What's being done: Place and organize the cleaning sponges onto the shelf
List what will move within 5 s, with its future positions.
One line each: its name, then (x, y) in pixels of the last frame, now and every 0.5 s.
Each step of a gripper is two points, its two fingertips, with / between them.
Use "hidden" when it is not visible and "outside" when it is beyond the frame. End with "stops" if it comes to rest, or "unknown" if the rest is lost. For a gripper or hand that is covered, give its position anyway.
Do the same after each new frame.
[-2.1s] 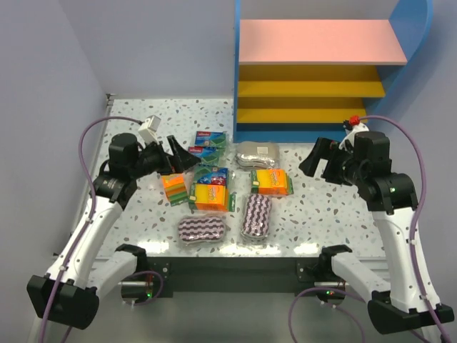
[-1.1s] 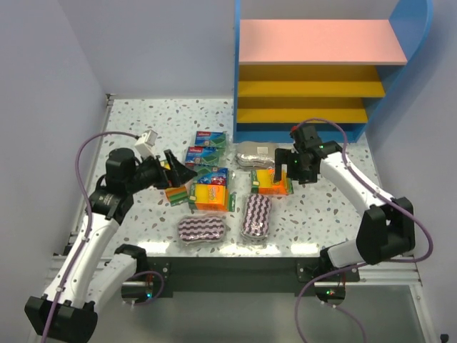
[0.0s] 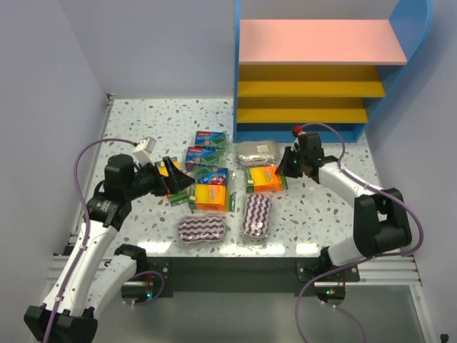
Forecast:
orange multicolor sponge pack: (266, 179) (284, 172) (302, 165) (313, 158) (321, 150) (329, 143) (333, 136) (334, 129) (332, 125) (328, 125) (327, 126)
robot's left gripper: (176, 181)/(194, 179) (177, 181)/(194, 179) (179, 179)/(196, 177) (186, 171)/(202, 169) (190, 160)/(206, 157) stops
robot's right gripper: (276, 173)/(277, 173) (287, 182)/(287, 182) (313, 159)/(313, 159) (327, 144)/(327, 144) (332, 135)/(332, 135) (341, 142)/(341, 142) (341, 137)/(341, 137) (341, 128)/(341, 128) (338, 124)/(338, 124) (335, 122)/(331, 131) (332, 124)/(326, 140)

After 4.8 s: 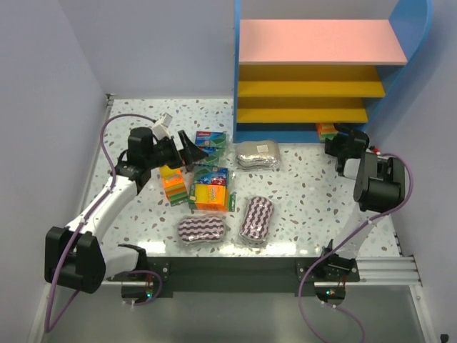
silver sponge pack: (257, 155) (257, 155) (256, 155) (256, 157) (258, 161) (273, 153) (303, 132) (322, 120) (333, 114) (341, 107) (339, 104)
robot's left gripper: (192, 158)/(207, 154) (194, 160)/(208, 156) (195, 161)/(210, 158) (194, 160)/(209, 157) (192, 162)/(207, 159) (192, 165)/(207, 162) (191, 164)/(206, 163) (190, 168)/(205, 166) (189, 167)/(204, 164) (192, 166)/(207, 162) (192, 163)/(207, 159)
robot's right gripper: (335, 123)/(328, 138) (317, 131)/(321, 146) (267, 157)/(281, 160) (271, 154)/(286, 155) (268, 149)/(269, 149) (295, 153)/(295, 153) (323, 131)/(323, 132) (340, 126)/(340, 126) (345, 120)/(345, 120) (348, 107)/(348, 107) (343, 106)/(343, 106)

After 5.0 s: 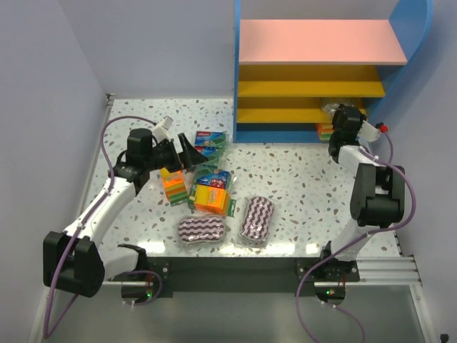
orange multicolor sponge pack: (211, 199) (211, 199) (211, 199) (211, 199) (211, 199) (211, 199) (209, 199) (225, 201) (267, 170) (289, 160) (299, 143)
purple zigzag sponge pack: (257, 220) (257, 220) (257, 220) (257, 220) (257, 220) (257, 220) (257, 220) (264, 222) (270, 224) stops
robot's left gripper: (192, 163)/(207, 158) (192, 164)/(207, 159) (188, 162)/(204, 159) (182, 173)/(199, 168) (179, 176)/(197, 171) (175, 183)/(194, 179) (175, 184)/(194, 179) (175, 184)/(194, 180) (176, 182)/(195, 179) stops
robot's right gripper: (342, 106)/(342, 107) (348, 97)/(344, 109) (340, 104)/(343, 121) (265, 179)/(282, 182) (233, 195)/(252, 191) (212, 198)/(231, 198) (217, 195)/(221, 196) (233, 200)/(233, 200) (275, 166)/(275, 166) (296, 159)/(296, 159) (304, 143)/(304, 143)

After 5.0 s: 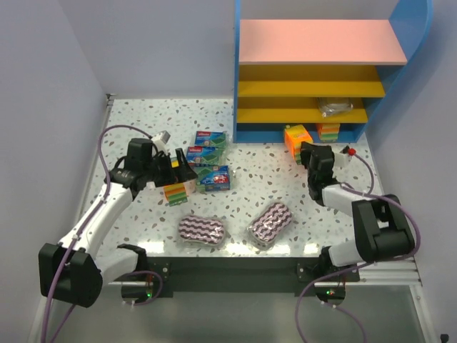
orange multicolor sponge pack: (299, 144) (298, 133) (300, 127) (301, 126) (302, 130) stops
robot's left gripper: (177, 179)/(197, 175) (179, 176)/(198, 171) (181, 170)/(199, 165) (181, 170)/(199, 164) (180, 169)/(199, 163) (177, 169)/(196, 164) (175, 172)/(195, 167) (176, 174)/(195, 168) stops
robot's right gripper: (304, 143)/(304, 143) (301, 130)/(301, 130) (302, 122)/(302, 122) (304, 124)/(304, 125) (307, 125)/(306, 135) (307, 130)/(307, 135) (305, 126)/(305, 126) (303, 118)/(303, 119) (304, 126)/(304, 126) (304, 132)/(304, 132) (300, 122)/(300, 122)

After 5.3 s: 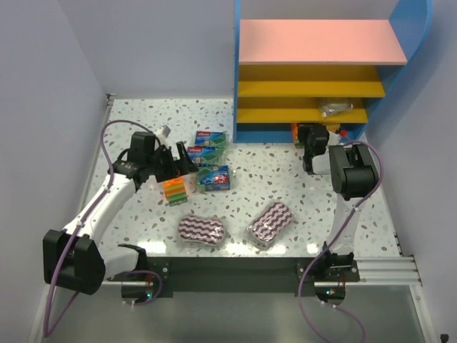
orange multicolor sponge pack: (173, 182) (173, 182) (173, 182) (173, 182) (173, 182) (173, 182) (173, 182) (173, 182) (176, 187) (180, 193) (178, 193)
robot's left gripper: (178, 175)/(198, 169) (179, 174)/(198, 168) (179, 174)/(199, 168) (179, 174)/(199, 168) (179, 173)/(198, 168) (161, 161)/(184, 155) (161, 138)/(161, 138) (166, 148)/(166, 148) (164, 175)/(164, 175) (161, 181)/(161, 181) (161, 182)/(161, 182)
robot's right gripper: (300, 118)/(300, 118) (302, 122)/(302, 122) (303, 137)/(303, 137) (301, 129)/(301, 129) (301, 124)/(301, 125) (297, 128)/(298, 135) (250, 146)/(250, 146) (206, 193)/(206, 193) (191, 196)/(192, 196) (181, 207)/(195, 208) (178, 197)/(190, 201)

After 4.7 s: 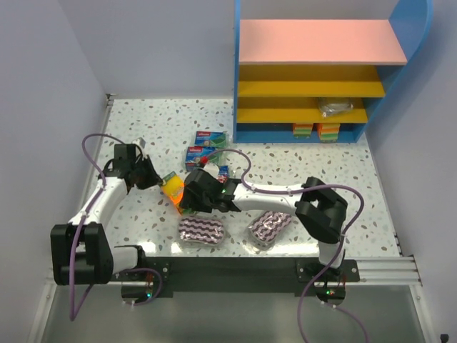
orange multicolor sponge pack: (179, 193) (178, 192) (177, 192) (177, 178) (235, 165) (268, 169) (272, 148) (270, 135) (270, 135) (273, 130) (275, 123)
robot's left gripper: (161, 181)/(161, 181) (162, 182)/(162, 182) (159, 183)/(159, 183) (138, 136)/(138, 136) (144, 155)/(144, 155) (149, 153)/(149, 153) (149, 154)/(149, 154) (150, 157)/(150, 157) (153, 159)/(153, 159) (153, 163)/(153, 163) (153, 163)/(153, 163)
robot's right gripper: (181, 205)/(194, 207) (178, 199)/(189, 203) (179, 198)/(180, 198) (179, 184)/(179, 184) (242, 163)/(242, 164) (269, 170)/(269, 170) (271, 146)/(272, 147) (269, 129)/(269, 129) (272, 132)/(272, 132) (273, 128)/(273, 128) (275, 121)/(275, 121)

